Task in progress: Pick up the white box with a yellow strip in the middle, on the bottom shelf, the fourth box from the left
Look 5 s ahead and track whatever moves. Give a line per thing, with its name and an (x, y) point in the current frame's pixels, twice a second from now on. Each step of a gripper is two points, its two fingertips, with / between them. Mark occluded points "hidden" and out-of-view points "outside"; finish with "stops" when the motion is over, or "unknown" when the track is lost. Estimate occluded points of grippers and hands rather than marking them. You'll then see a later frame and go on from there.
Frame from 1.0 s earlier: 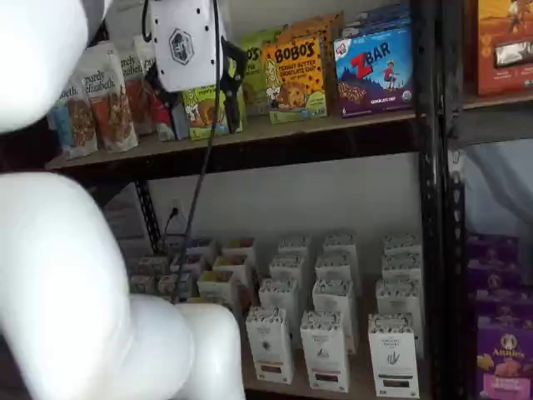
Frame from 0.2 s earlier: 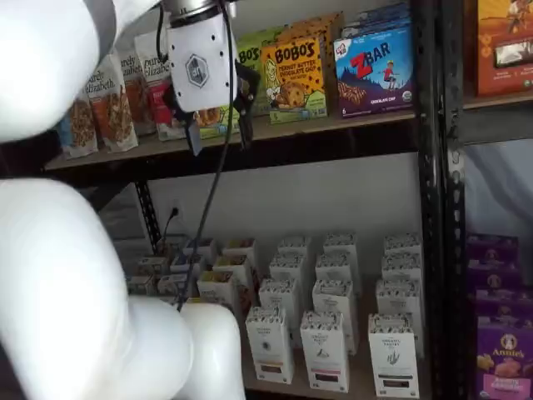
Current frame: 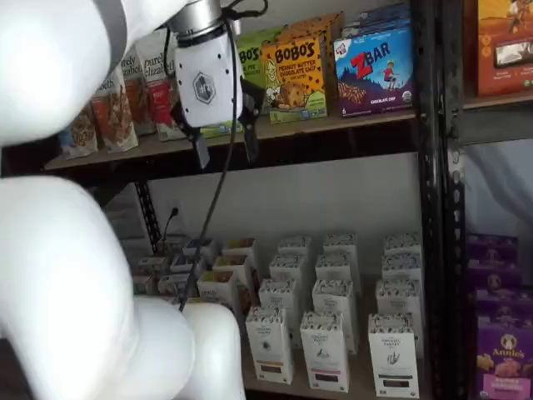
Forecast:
gripper: (208, 159)/(253, 152) (212, 194)/(254, 189) (205, 226)/(244, 225) (200, 242)/(236, 241) (202, 261)/(236, 259) (208, 280)/(240, 278) (217, 295)/(248, 295) (228, 306)/(259, 307) (237, 309)/(267, 311) (237, 316)/(266, 318) (240, 317)/(268, 319)

